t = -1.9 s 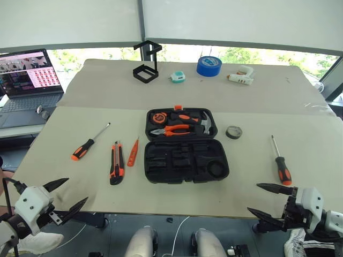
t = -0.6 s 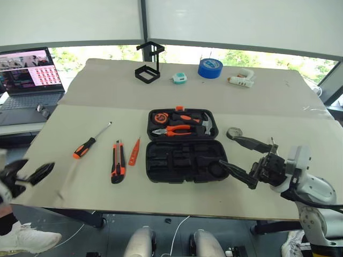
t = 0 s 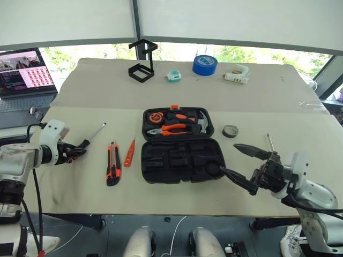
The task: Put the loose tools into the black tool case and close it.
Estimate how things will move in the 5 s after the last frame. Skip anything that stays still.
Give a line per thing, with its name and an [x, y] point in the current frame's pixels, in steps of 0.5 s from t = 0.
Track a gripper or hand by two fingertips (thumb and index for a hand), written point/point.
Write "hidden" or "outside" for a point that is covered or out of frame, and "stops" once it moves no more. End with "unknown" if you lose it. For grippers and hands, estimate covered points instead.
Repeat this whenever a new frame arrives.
black and orange flathead screwdriver: [85, 144] [130, 122] [181, 147] [172, 146] stops
black and orange Phillips screwdriver: [277, 161] [281, 163] [278, 161] [278, 161] [278, 161] [279, 161] [279, 161] [278, 161] [279, 161] [276, 156] [267, 145]
left gripper: [80, 148]/[86, 152] [125, 122]/[128, 129] [180, 146]/[179, 150] [173, 144]/[172, 149] [174, 143]/[176, 149] [174, 142]/[176, 147] [174, 143]/[175, 146] [163, 148]/[165, 158] [143, 155]/[147, 180] [138, 152]/[145, 183] [135, 149]/[145, 177]
right gripper: [233, 145]/[220, 167] [248, 137]/[235, 160] [249, 143]/[237, 165] [251, 146]/[240, 169] [250, 148]/[238, 170] [249, 148]/[236, 170] [248, 148]/[235, 169] [265, 152]/[248, 168] [298, 165]/[276, 174] [296, 159]/[278, 166] [274, 147]/[267, 154]
human hand: outside outside outside outside outside outside outside outside [20, 118]/[31, 118] [31, 112]/[42, 111] outside

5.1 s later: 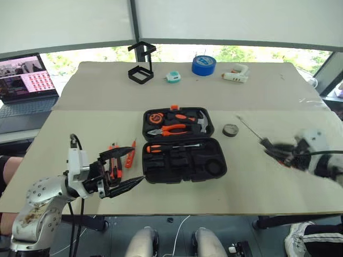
black and orange flathead screwdriver: [170, 148] [169, 148] [169, 147] [168, 147] [168, 147] [163, 148] [165, 148] [169, 147] [165, 146] stops
black and orange Phillips screwdriver: [265, 142] [222, 138] [190, 150] [189, 151] [189, 151] [184, 152] [187, 152] stops
orange voltage tester pen: [131, 154] [129, 154] [129, 153] [128, 154] [128, 154] [124, 155] [126, 154] [129, 153] [125, 153] [127, 153] [121, 144]
orange and black utility knife: [115, 165] [113, 165] [113, 164] [112, 165] [111, 165] [108, 167] [110, 167] [113, 164] [109, 165] [111, 164] [103, 165]
black electrical tape roll: [230, 130] hidden hidden hidden hidden [223, 128] [226, 128] stops
black tool case: [182, 146] [181, 146] [181, 146] [180, 146] [180, 146] [175, 146] [177, 146] stops
left gripper: [135, 148]/[145, 176] [123, 150]/[137, 174] [114, 155]/[130, 176] [116, 152]/[133, 173] [118, 150]/[135, 171] [119, 149]/[136, 170] [77, 168]/[98, 183] [44, 181]/[69, 186] [114, 155]/[133, 154] [121, 157]/[136, 156] [119, 144]/[125, 147]
right gripper: [270, 145]/[265, 151] [228, 137]/[227, 144] [199, 146]/[200, 153] [196, 141]/[196, 153] [185, 143]/[186, 147] [181, 148]/[182, 152] [206, 137]/[205, 148] [233, 134]/[227, 160] [211, 121]/[207, 149] [211, 123]/[207, 151] [214, 126]/[210, 154]

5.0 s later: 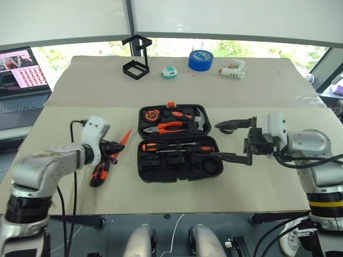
orange voltage tester pen: [121, 144] [153, 148] [166, 157] [167, 156] [169, 154] [169, 155] [169, 155] [166, 156] stops
left gripper: [119, 144]/[125, 147] [144, 146]/[146, 154] [159, 155]/[159, 160] [161, 153]/[161, 160] [163, 150]/[163, 160] [170, 147]/[169, 159] [176, 148]/[174, 153] [166, 146]/[166, 151] [154, 142]/[158, 148] [97, 147]/[112, 155] [54, 172]/[78, 178]
right gripper: [214, 126]/[210, 154] [229, 126]/[223, 153] [228, 131]/[222, 157] [228, 135]/[222, 161] [229, 141]/[225, 167] [227, 139]/[222, 164] [227, 137]/[220, 162] [230, 137]/[223, 161] [231, 136]/[223, 160] [231, 140]/[225, 166] [222, 145]/[221, 175]

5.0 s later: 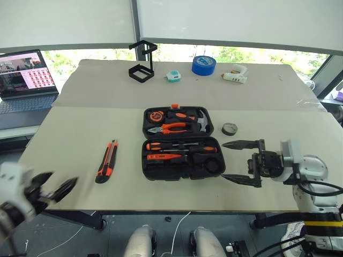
orange and black utility knife: [107, 162] [105, 163] [114, 147] [166, 165] [172, 169] [174, 169] [175, 169] [175, 170] [175, 171] [174, 170] [171, 170]
left gripper: [54, 172]/[78, 178] [98, 167]/[115, 167] [111, 143]/[120, 154] [159, 160]/[161, 174] [163, 164]/[165, 177] [170, 158]/[170, 176] [176, 147]/[175, 156] [177, 158]/[176, 164] [169, 156]/[170, 163] [128, 123]/[140, 141] [126, 127]/[137, 149]
right gripper: [222, 145]/[221, 175] [217, 145]/[215, 174] [222, 143]/[220, 172] [239, 147]/[236, 174] [238, 150]/[234, 178] [235, 149]/[231, 176] [235, 146]/[228, 171] [235, 144]/[228, 170] [245, 146]/[235, 168] [281, 149]/[262, 162] [264, 123]/[249, 139]

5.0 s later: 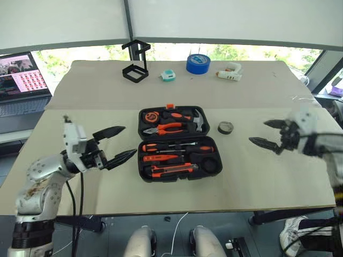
black and orange flathead screwdriver: [167, 146] [167, 146] [167, 146] [168, 145] [168, 145] [169, 145] [169, 145] [168, 146] [171, 148] [171, 148] [171, 151]
black and orange Phillips screwdriver: [188, 150] [189, 150] [189, 150] [190, 149] [191, 149] [191, 149] [191, 149] [190, 150] [193, 151] [194, 152] [194, 156]
orange voltage tester pen: [162, 158] [162, 157] [162, 157] [164, 157] [164, 157] [165, 157] [164, 157] [164, 158] [167, 160] [167, 161] [167, 164]
orange and black utility knife: [171, 170] [173, 170] [173, 170] [174, 170] [174, 169] [175, 169] [174, 169] [174, 170] [178, 173] [178, 174] [177, 177]
black electrical tape roll: [226, 127] [227, 127] [227, 129] [213, 146] [213, 162] [213, 164] [213, 165] [213, 165] [218, 165] [218, 167] [218, 172]
black tool case: [178, 145] [179, 144] [179, 144] [180, 144] [181, 143] [181, 143] [181, 144] [180, 144] [183, 146] [183, 146] [184, 150]
left gripper: [126, 127]/[137, 149] [151, 131]/[161, 154] [154, 136]/[162, 158] [153, 155]/[159, 184] [151, 159]/[157, 187] [143, 155]/[149, 178] [125, 139]/[130, 144] [145, 141]/[147, 144] [148, 144]/[149, 148] [145, 143]/[148, 148] [132, 140]/[140, 147]
right gripper: [264, 123]/[249, 139] [230, 123]/[222, 139] [228, 126]/[223, 133] [215, 147]/[212, 154] [213, 163]/[210, 171] [213, 158]/[211, 166] [215, 136]/[215, 140] [207, 131]/[207, 134] [216, 130]/[216, 133] [213, 136]/[213, 140] [226, 134]/[222, 141]

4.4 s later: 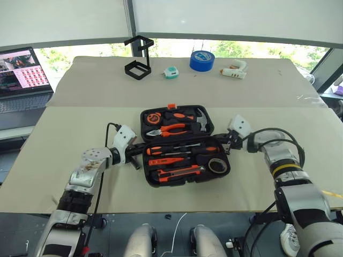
black and orange flathead screwdriver: [171, 148] [171, 151] [172, 154] [171, 155] [171, 155] [174, 155] [169, 153] [166, 158] hidden hidden hidden
black and orange Phillips screwdriver: [193, 151] [194, 155] [195, 159] [194, 161] [195, 161] [196, 161] [193, 157] [188, 161] hidden hidden hidden
orange voltage tester pen: [167, 160] [167, 163] [166, 166] [166, 167] [166, 167] [168, 167] [165, 166] [160, 171] hidden hidden hidden
orange and black utility knife: [178, 173] [178, 177] [177, 180] [175, 182] [176, 182] [178, 181] [176, 179] [171, 185] hidden hidden hidden
black electrical tape roll: [218, 165] [218, 171] [218, 177] [217, 179] [217, 179] [218, 178] [216, 172] [212, 178] hidden hidden hidden
black tool case: [183, 146] [184, 149] [185, 152] [184, 154] [184, 154] [186, 153] [182, 145] [180, 161] [179, 165] [178, 163] [177, 162]
left gripper: [148, 144]/[149, 148] [135, 141]/[142, 147] [122, 137]/[134, 147] [136, 135]/[143, 143] [152, 136]/[153, 140] [151, 135]/[151, 140] [138, 134]/[140, 138] [125, 150]/[131, 156] [127, 155]/[132, 161] [133, 156]/[136, 161] [139, 157]/[139, 162]
right gripper: [211, 137]/[211, 140] [224, 135]/[220, 141] [237, 133]/[229, 142] [227, 130]/[222, 137] [215, 131]/[213, 136] [215, 132]/[213, 137] [216, 125]/[215, 129] [227, 143]/[224, 150] [223, 154]/[220, 161] [214, 162]/[213, 167] [206, 170]/[205, 173]

